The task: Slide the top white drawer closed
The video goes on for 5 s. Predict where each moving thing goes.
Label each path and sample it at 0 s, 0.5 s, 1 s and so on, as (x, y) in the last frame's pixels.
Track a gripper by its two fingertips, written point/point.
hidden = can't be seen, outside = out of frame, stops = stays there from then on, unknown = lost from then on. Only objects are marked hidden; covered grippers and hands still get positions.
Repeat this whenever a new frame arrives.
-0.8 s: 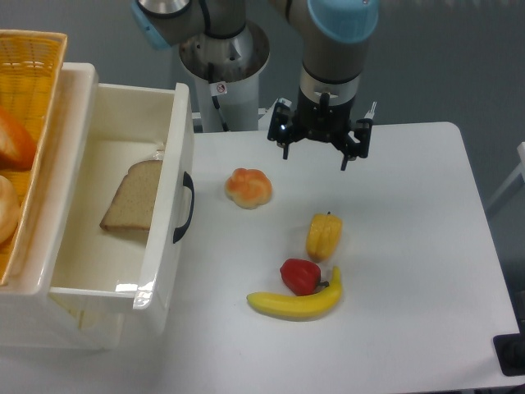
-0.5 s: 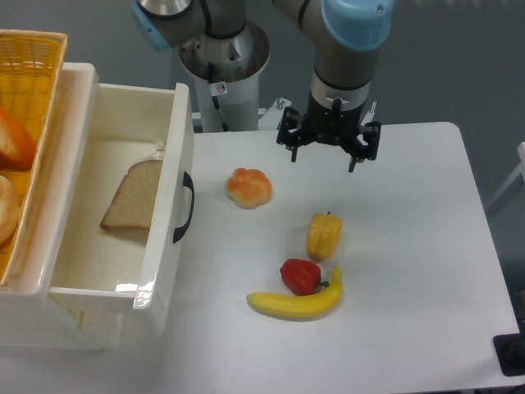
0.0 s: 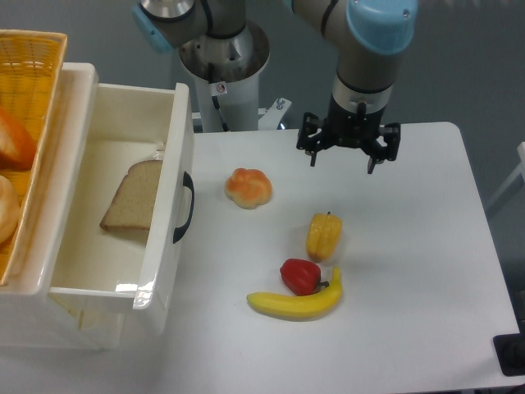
top white drawer with black handle: (125, 199) (125, 199) (125, 199) (125, 199) (125, 199) (125, 199) (125, 199) (125, 199) (122, 199) (115, 199) (102, 198)
slice of brown bread: (136, 198) (136, 198) (136, 198) (136, 198) (136, 198) (136, 198) (136, 198) (136, 198) (133, 197) (124, 196) (106, 195)
gripper: (366, 169)/(313, 162) (372, 171)/(320, 165) (361, 173)/(311, 174) (327, 198)/(279, 198) (291, 220)/(245, 217) (271, 229)/(226, 223) (257, 232)/(212, 225) (252, 233)/(206, 225) (250, 234)/(204, 225) (241, 234)/(195, 225) (222, 236)/(176, 224)

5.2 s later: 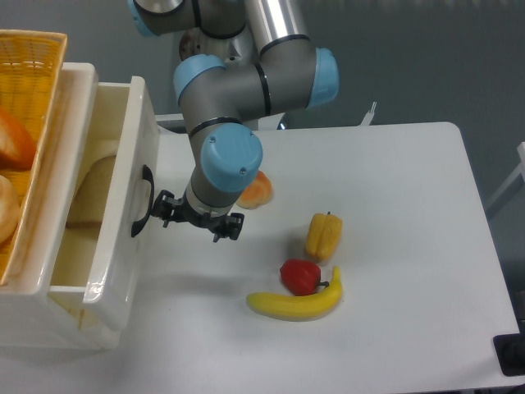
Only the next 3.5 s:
top white drawer with black handle: (96, 197) (83, 195) (78, 193) stops
slice of brown bread: (98, 195) (78, 193) hidden hidden hidden hidden hidden hidden
gripper: (214, 236)/(167, 223) (194, 236)/(148, 220) (188, 235)/(142, 220) (185, 235)/(139, 218) (184, 235)/(138, 218) (219, 239)/(172, 226) (308, 226)/(259, 210) (377, 180)/(328, 162)

